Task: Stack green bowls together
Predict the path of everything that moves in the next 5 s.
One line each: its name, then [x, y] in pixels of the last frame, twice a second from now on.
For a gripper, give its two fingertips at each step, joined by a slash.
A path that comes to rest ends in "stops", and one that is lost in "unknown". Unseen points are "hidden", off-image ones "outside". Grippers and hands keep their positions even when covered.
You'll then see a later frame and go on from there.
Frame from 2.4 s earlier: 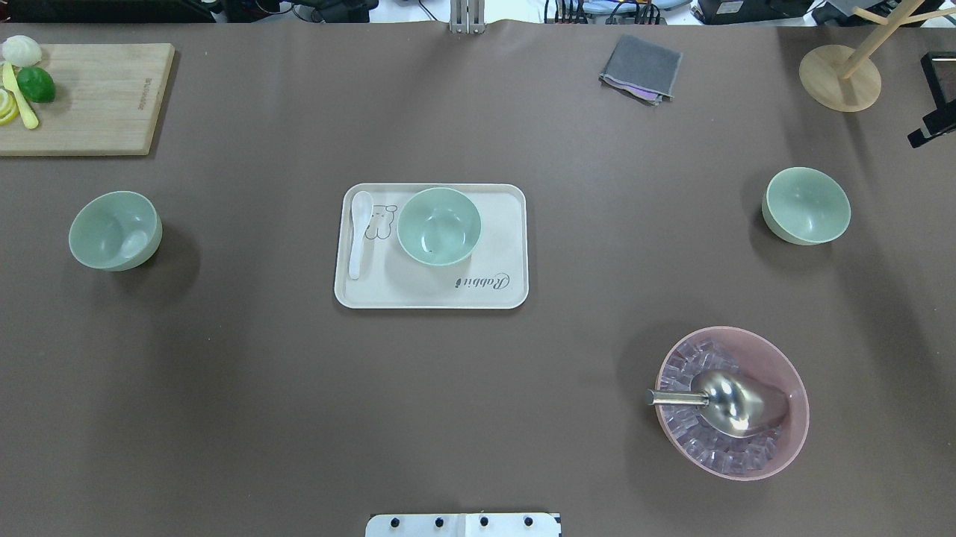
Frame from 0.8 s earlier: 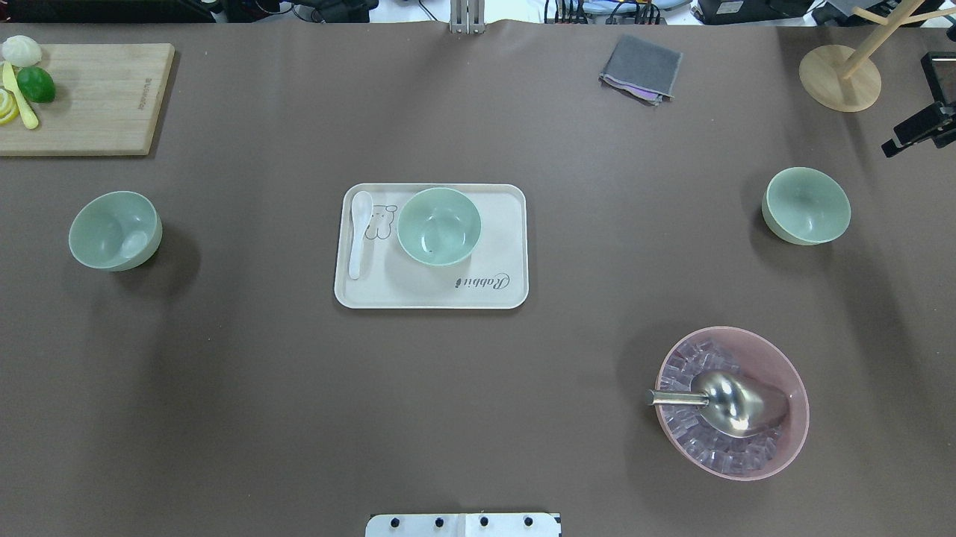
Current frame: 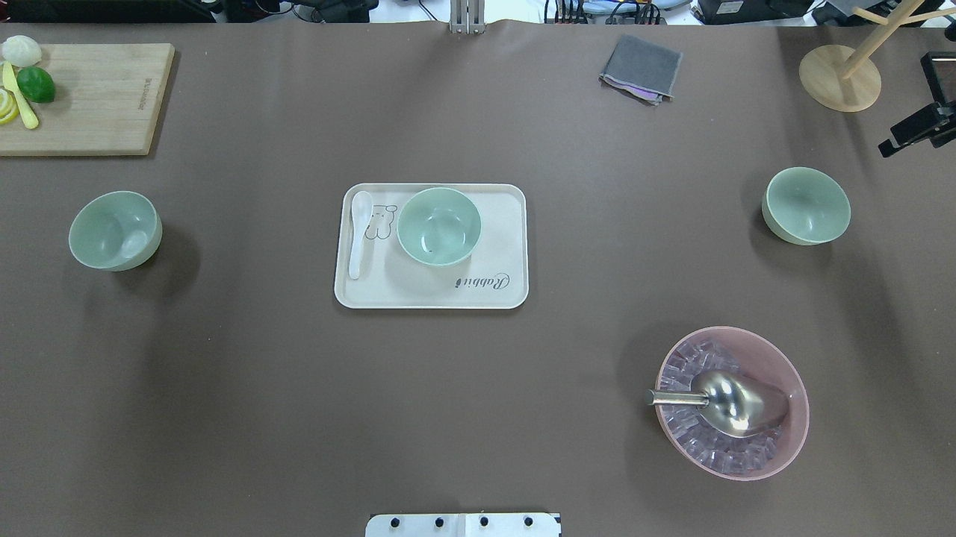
green bowl: [807, 206] [807, 206] [807, 206] [807, 206] [807, 206] [803, 215] [768, 173] [702, 123] [613, 129] [538, 168] [476, 194]
green bowl: [115, 231] [115, 231] [115, 231] [115, 231] [115, 231] [115, 231] [115, 231] [115, 231] [115, 231] [141, 232] [171, 196]
robot's left gripper: outside outside outside/[10, 180] outside/[49, 196] [2, 197]/[56, 193] [6, 194]/[60, 190] [25, 197]/[79, 191] [39, 218]/[92, 215] [58, 237]/[100, 234] [104, 243]/[108, 242] [137, 208]/[139, 207]
robot's right gripper: [883, 152]/[930, 142] [876, 155]/[924, 147] [853, 160]/[904, 155] [818, 193]/[869, 185] [823, 211]/[867, 204] [834, 217]/[845, 216] [817, 186]/[820, 186] [738, 135]/[741, 136] [655, 146]/[657, 147] [581, 185]/[584, 186] [521, 210]/[524, 211]

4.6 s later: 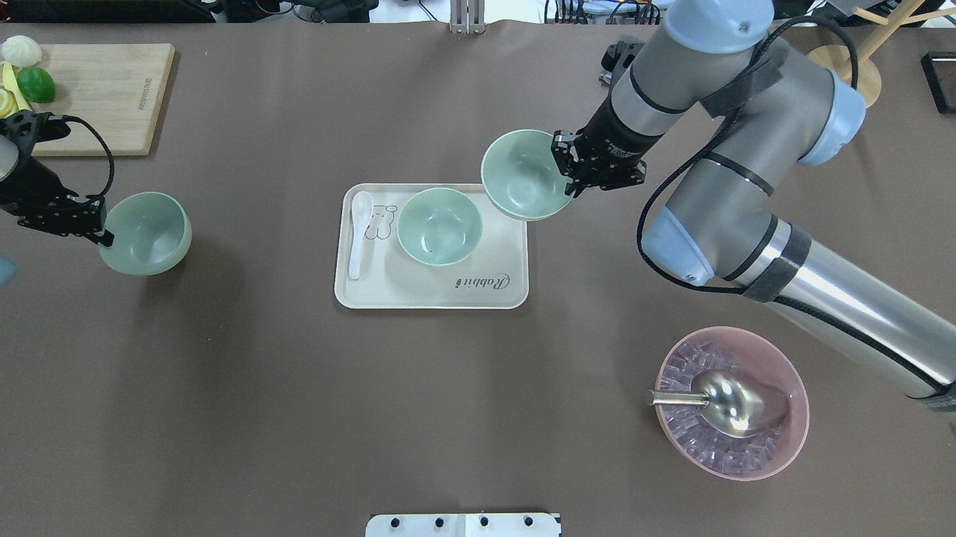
green bowl: [527, 175] [471, 194] [442, 198] [440, 212] [439, 221] stops
green bowl: [145, 233] [174, 191] [197, 157] [269, 141] [343, 149] [418, 193] [434, 212] [436, 222] stops
robot's left gripper: [111, 240]/[113, 239] [141, 201]/[143, 201] [161, 172]/[163, 171] [215, 142]/[217, 141] [314, 173]/[316, 172] [374, 213]/[377, 212] [392, 229]/[394, 228] [367, 202]/[401, 186] [237, 163]/[284, 140] [67, 174]/[115, 172] outside
robot's right gripper: [570, 190]/[573, 191] [515, 212]/[518, 213] [484, 215]/[486, 217] [467, 202]/[498, 218] [562, 136]/[610, 166] [662, 123]/[707, 149] [695, 119]/[740, 144] [715, 110]/[759, 135] [757, 107]/[800, 128] [848, 123]/[891, 133] [916, 134]/outside

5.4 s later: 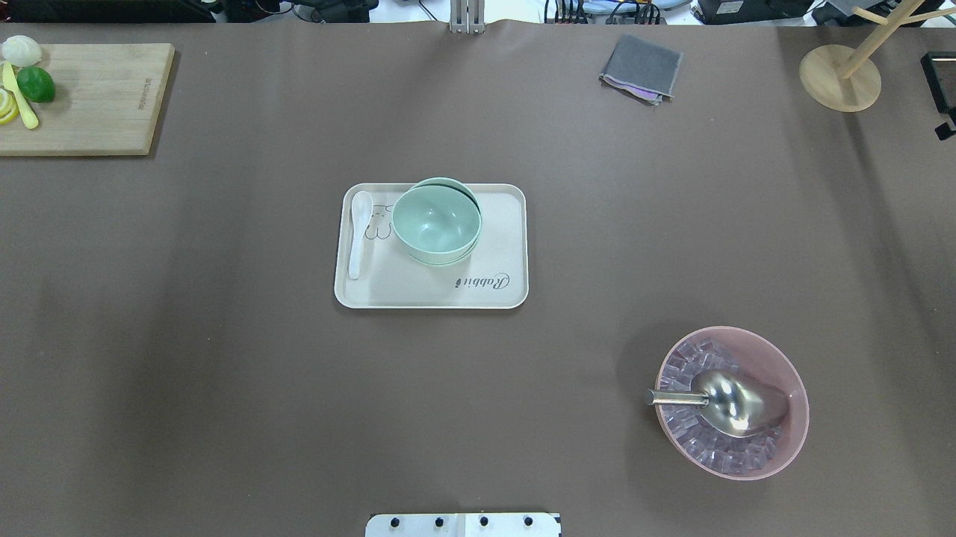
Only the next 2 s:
robot's right gripper: [941, 135]/outside [940, 130]/outside [944, 125]/outside outside outside

